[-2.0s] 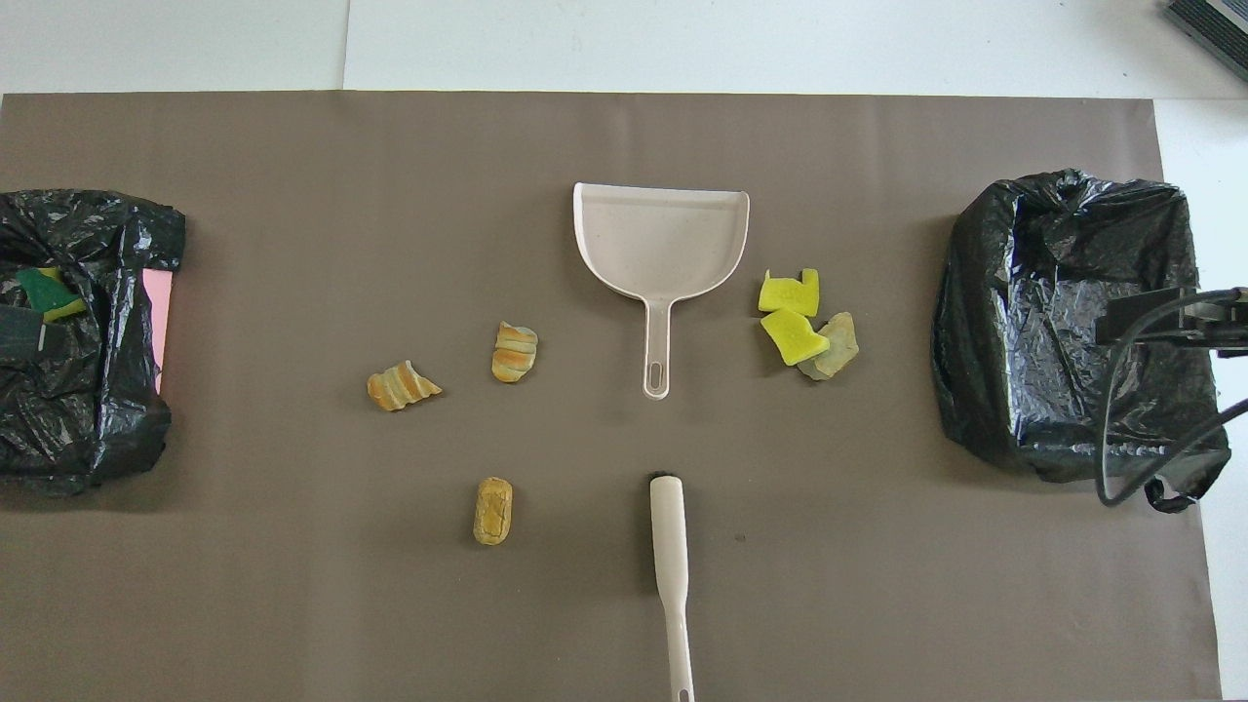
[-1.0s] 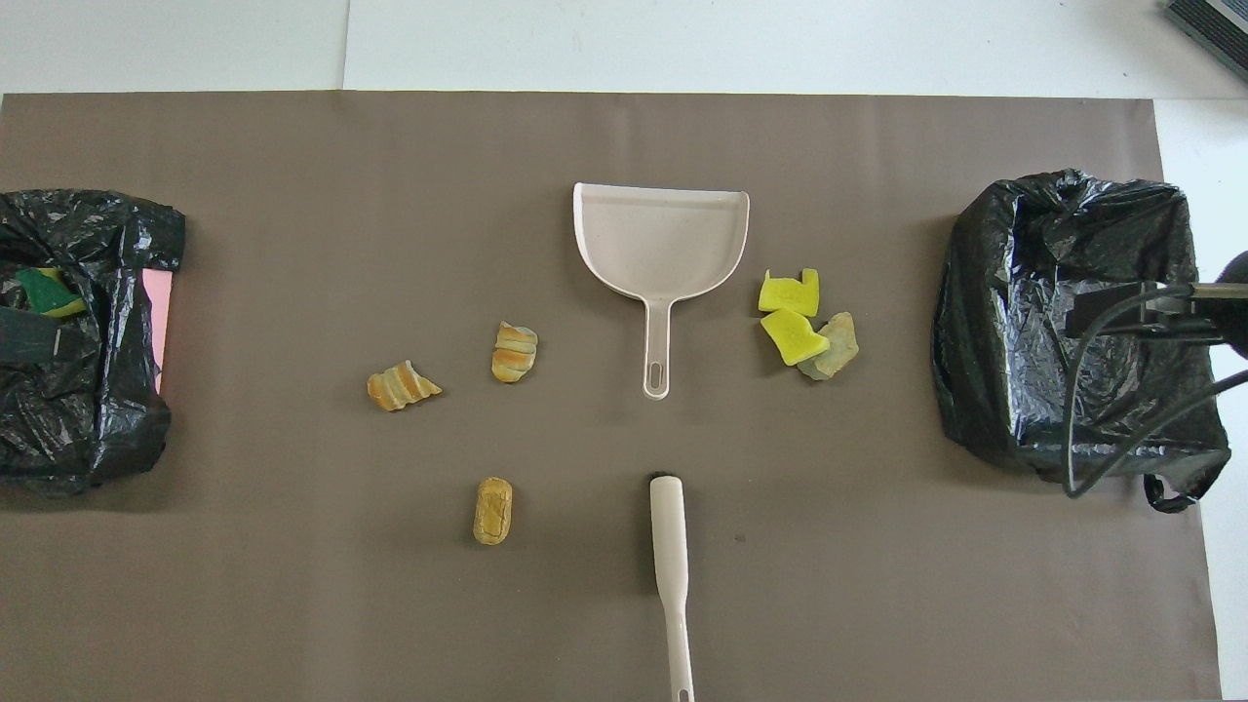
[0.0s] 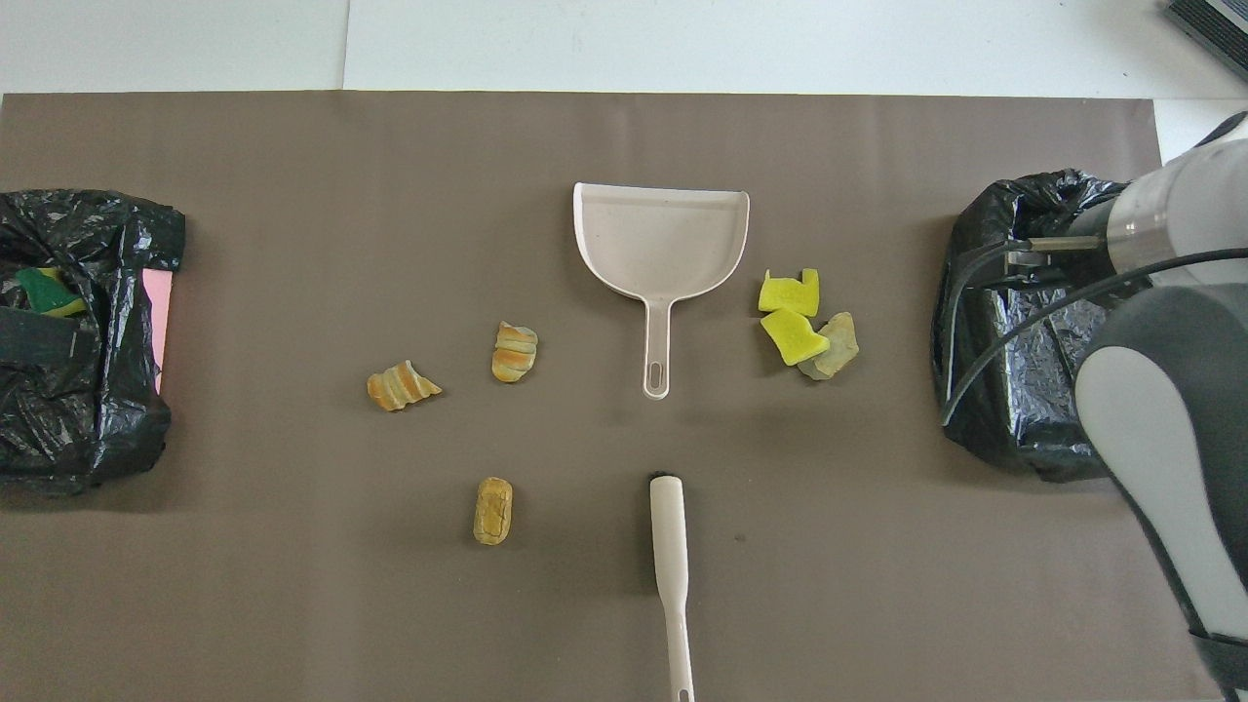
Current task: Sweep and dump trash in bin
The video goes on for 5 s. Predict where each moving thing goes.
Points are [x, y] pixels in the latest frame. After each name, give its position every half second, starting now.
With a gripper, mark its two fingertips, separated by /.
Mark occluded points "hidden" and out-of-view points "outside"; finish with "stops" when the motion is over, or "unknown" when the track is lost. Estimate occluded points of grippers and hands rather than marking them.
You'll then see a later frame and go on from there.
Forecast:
beige dustpan: [661, 269] [661, 269] [661, 269] [661, 269] [659, 271] [652, 266] [684, 244] [725, 260] [732, 314] [711, 359] [689, 409]
beige hand brush: [671, 589] [671, 589] [671, 589] [671, 589] [671, 589] [671, 589] [671, 589] [672, 585] [615, 560] [536, 512] [378, 438]
left gripper: outside [183, 417]/[140, 413] [342, 483]/[299, 475] [507, 583]/[464, 575] [645, 651]/[602, 648] [693, 667]/[660, 667] [686, 663]/[667, 663] [680, 658]/[665, 658] [624, 632]/[608, 632] [551, 584]/[536, 586] [399, 504]/[383, 508]
right gripper: [1069, 287]/[1111, 283] [852, 273]/[894, 269] [773, 273]/[816, 269] [686, 308]/[729, 307] [647, 338]/[676, 338] [658, 346]/[674, 343] [740, 314]/[753, 304] [820, 301]/[826, 286] [829, 329]/[829, 314] [797, 365]/[797, 349] [772, 413]/[772, 398]

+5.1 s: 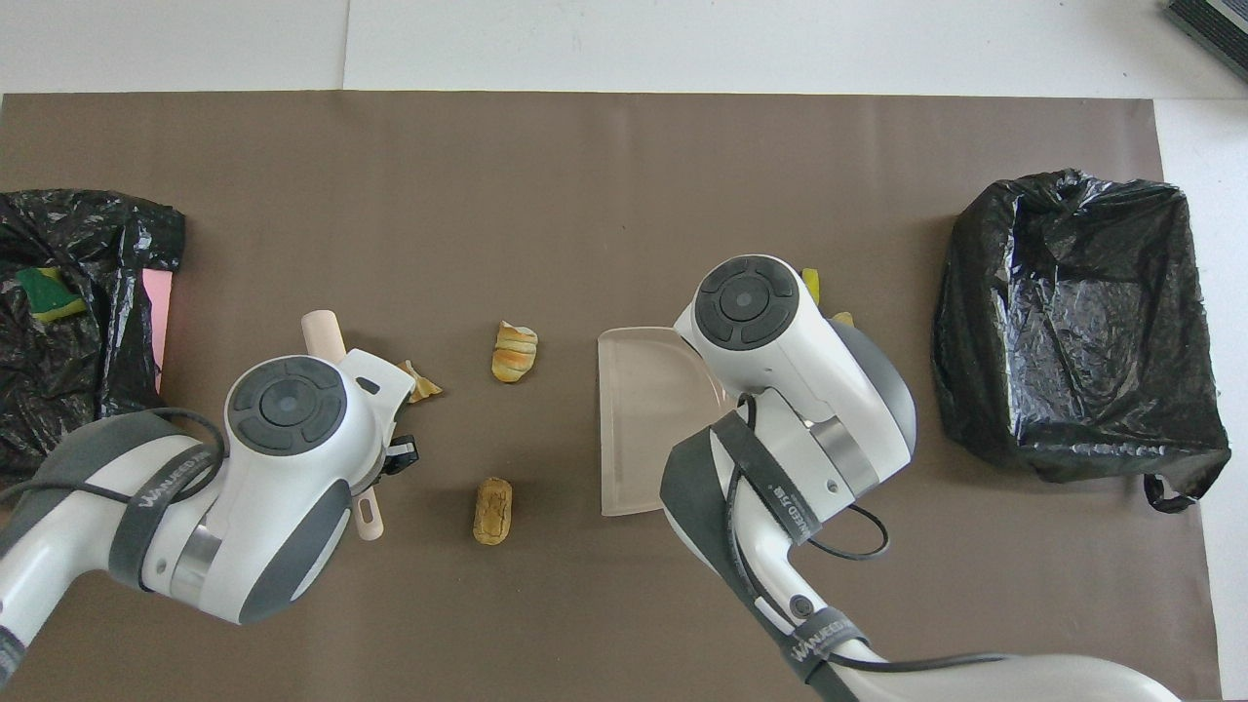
beige dustpan: [684, 419] [661, 419] [653, 421] [653, 423] [653, 423] [655, 429] [656, 440] stops
beige hand brush: [345, 423] [354, 405] [417, 405] [500, 438] [564, 473] [532, 510] [467, 572] [481, 581] [557, 548] [607, 551] [588, 555]
tapered striped croissant piece: [402, 386] [418, 387] [465, 393] [550, 419] [623, 448] [638, 457] [638, 469] [638, 475] [640, 479] [665, 488] [668, 489]
short striped croissant piece: [515, 353] [515, 353] [517, 352] [562, 370] [628, 399] [636, 405] [634, 416] [632, 422] [634, 423] [658, 419] [661, 419]
golden oblong bread roll: [493, 511] [493, 511] [493, 511] [493, 511] hidden hidden hidden [512, 497] [562, 463] [637, 449] [629, 453]
left gripper: [367, 487]/[351, 491] [366, 471]/[351, 473] [418, 473]/[403, 472] [493, 506]/[477, 502] [553, 543]/[537, 539] [534, 582]/[519, 581] [494, 642]/[478, 648] [516, 647]/[500, 655] [588, 615]/[573, 622] [616, 625]/[600, 625] [594, 629]/[578, 629]
right gripper: [766, 423]/[766, 408] [742, 436]/[743, 420] [733, 440]/[735, 425] [733, 443]/[735, 427] [733, 443]/[735, 427] [736, 443]/[737, 428] stops

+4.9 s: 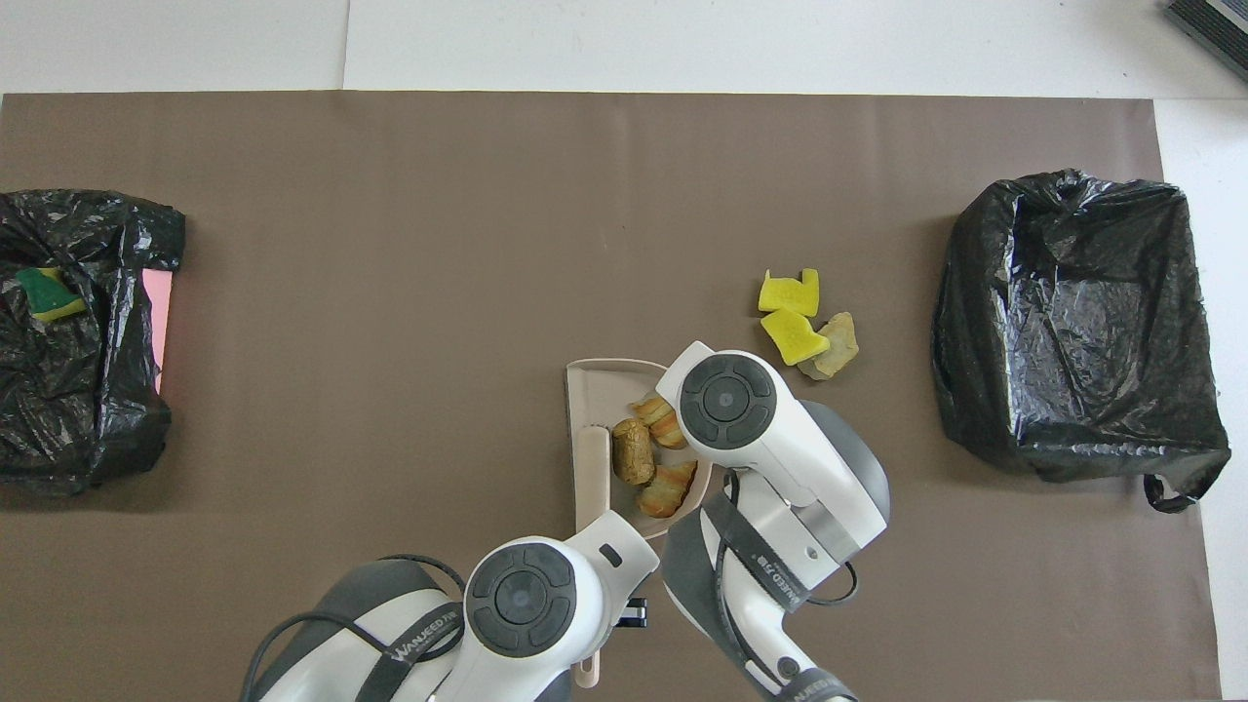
beige dustpan: [653, 449] [659, 447] [701, 422] [798, 381] [992, 312] [1087, 286] [1183, 287] [1179, 305] [1178, 313] [1184, 306] [1040, 266]
beige hand brush: [591, 556] [579, 554] [577, 581] [612, 619] [635, 649] [639, 641] stops
tapered striped croissant piece: [667, 489] [671, 487] [707, 468] [796, 434] [978, 370] [1074, 345] [1176, 341] [1132, 367] [1068, 394] [1047, 404] [1043, 406]
short striped croissant piece: [661, 419] [663, 417] [707, 398] [802, 354] [996, 288] [1095, 264] [1193, 257] [1131, 287] [1054, 318] [1053, 318] hidden
golden oblong bread roll: [632, 450] [618, 460] [655, 435] [745, 391] [937, 322] [1036, 295] [1129, 303] [1083, 337] [1030, 353] stops
left gripper: [597, 630]/[581, 630] [583, 628]/[568, 628] [593, 655]/[577, 657] [627, 692]/[612, 694] outside outside outside [601, 582]/[558, 580] [395, 390]/[352, 385] [154, 354]/[112, 347] [65, 347]/[22, 339]
right gripper: [739, 450]/[737, 435] [745, 449]/[743, 433] [793, 427]/[793, 412] [914, 400]/[914, 385] [1145, 350]/[1149, 335] [1230, 328]/[1234, 312] outside outside outside outside [1166, 312]/[1172, 296]

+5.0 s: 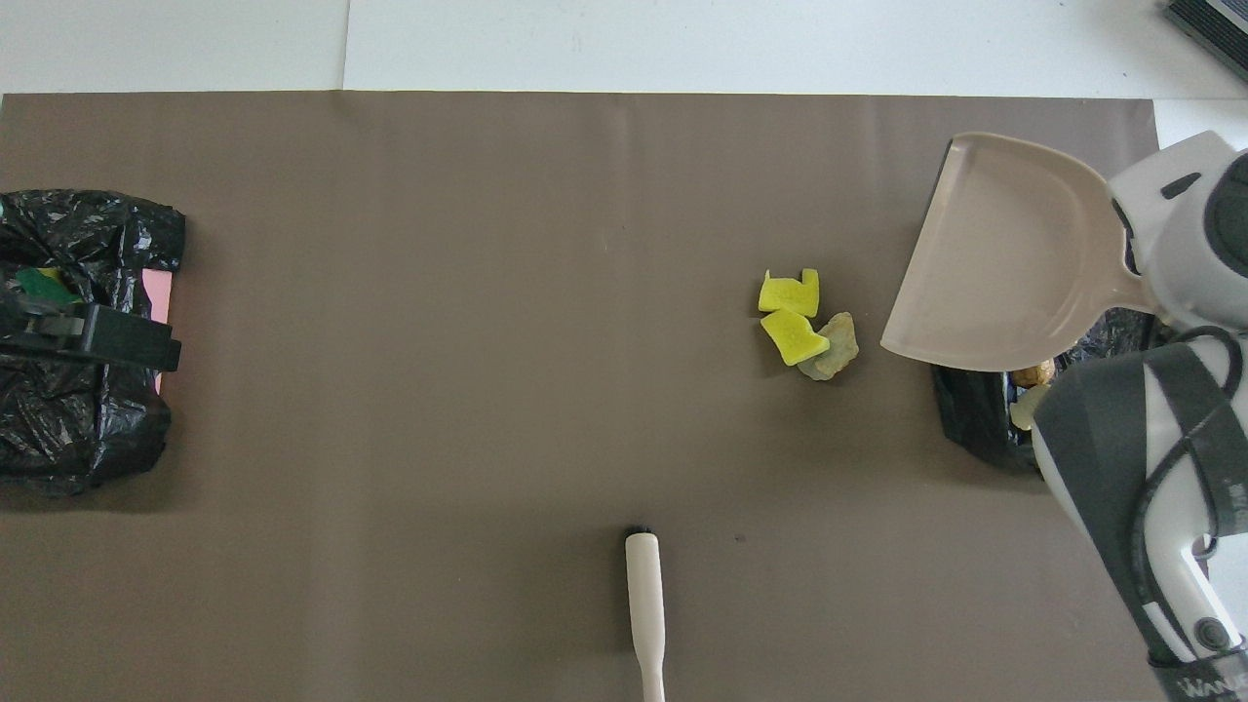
beige dustpan: [1030, 263] [840, 224] [711, 230] [634, 257] [609, 263] stops
left gripper: [62, 347]/[19, 339] outside outside outside outside outside outside outside outside outside [258, 330]/[215, 322]
right gripper: [1166, 312]/[1172, 296] [929, 317]/[940, 305] [730, 329]/[745, 325] [629, 341]/[644, 341] [599, 345]/[615, 345] [605, 339]/[643, 339] [624, 416]/[666, 416] [647, 615]/[690, 615] [655, 666]/[698, 666] [665, 700]/[708, 700] outside

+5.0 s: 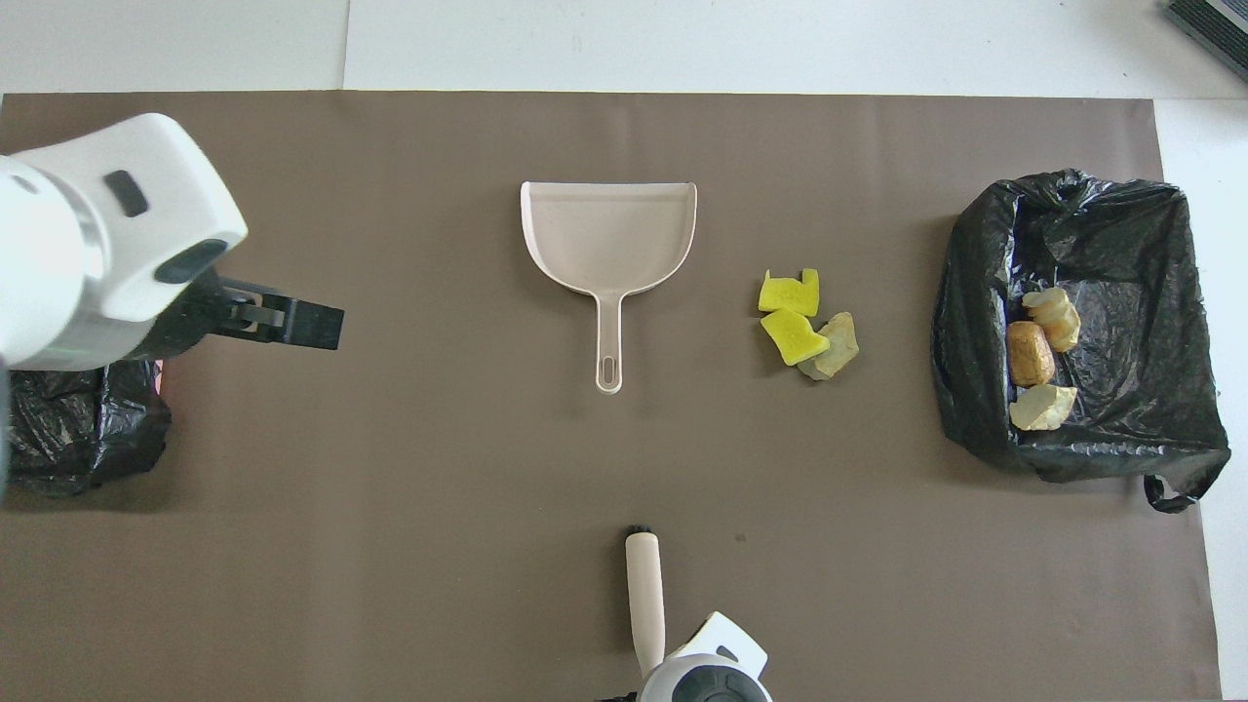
beige dustpan: [608, 267] [608, 267] [608, 267] [608, 267] [609, 265] [596, 258] [578, 310] [577, 349] [587, 386] [592, 402] [592, 403]
beige hand brush: [647, 640] [647, 640] [659, 632] [694, 612] [788, 527] [878, 375] [851, 380] [833, 386] [821, 392] [731, 426] [674, 447]
notched yellow sponge piece: [790, 293] [790, 293] [790, 293] [790, 293] [790, 293] [790, 293] [786, 294] [771, 302] [754, 307] [653, 348] [590, 376]
yellow sponge chunk: [792, 335] [792, 335] [792, 335] [792, 335] [792, 335] [792, 335] [784, 343] [762, 351] [746, 358] [656, 414] [602, 444]
pale yellowish sponge scrap: [831, 347] [831, 347] [831, 347] [831, 347] [831, 347] [831, 347] [816, 355] [795, 362] [781, 369] [687, 412] [628, 437]
left gripper: [238, 330]/[195, 322] [474, 333]/[432, 326] [628, 345]/[585, 345] [622, 346]/[595, 346] [614, 345]/[597, 344] [573, 338]/[558, 330] [519, 367]/[509, 354] [506, 397]/[498, 381] [511, 427]/[504, 411] stops
right gripper: outside outside [657, 700]/[673, 700] [695, 684]/[710, 683] [793, 601]/[808, 598] [882, 446]/[898, 442] [859, 444]/[875, 441] [841, 450]/[857, 446] [830, 456]/[846, 452] [742, 492]/[757, 488] [690, 514]/[705, 508]

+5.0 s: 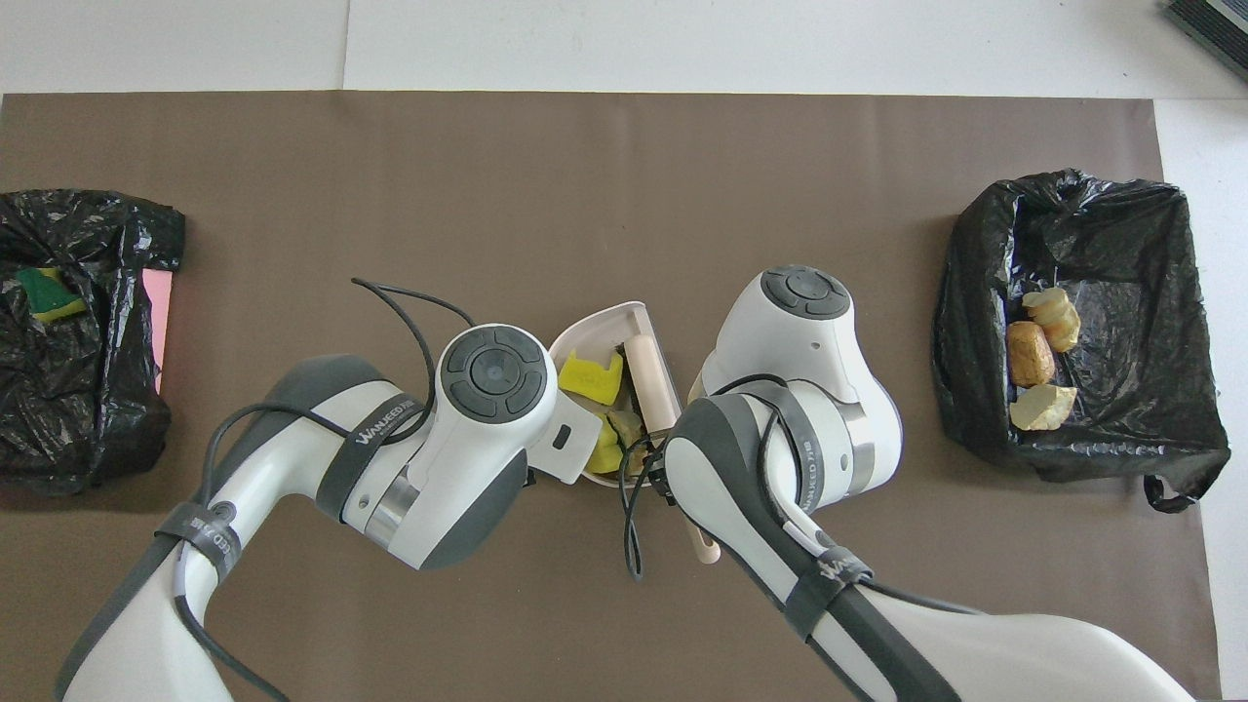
beige dustpan: [593, 404] [583, 400] [514, 357] [204, 315] [32, 336] hidden hidden hidden hidden hidden hidden
beige hand brush: [673, 449] [690, 435] [738, 510] [653, 578] stops
notched yellow sponge piece: [591, 376] [583, 371] [512, 322] [204, 276] [29, 300] hidden hidden hidden hidden [8, 331] [8, 331]
yellow sponge chunk: [603, 445] [599, 441] [514, 394] [210, 363] [31, 393] hidden hidden hidden hidden hidden hidden
pale yellowish sponge scrap: [628, 437] [634, 437] [553, 398] [256, 365] [76, 391] hidden hidden hidden hidden [0, 372] [0, 372]
left gripper: [513, 435]/[509, 419] [503, 427]/[499, 411] [426, 375]/[424, 359] [57, 348]/[55, 332] outside outside outside outside outside outside outside
right gripper: [688, 515]/[704, 509] [704, 505]/[720, 501] [737, 582]/[752, 580] [645, 652]/[661, 652] [643, 657]/[659, 657] [643, 656]/[659, 656] [635, 652]/[672, 652] [662, 565]/[705, 565] [730, 468]/[773, 468] [1044, 357]/[1087, 357] [1189, 330]/[1232, 330]

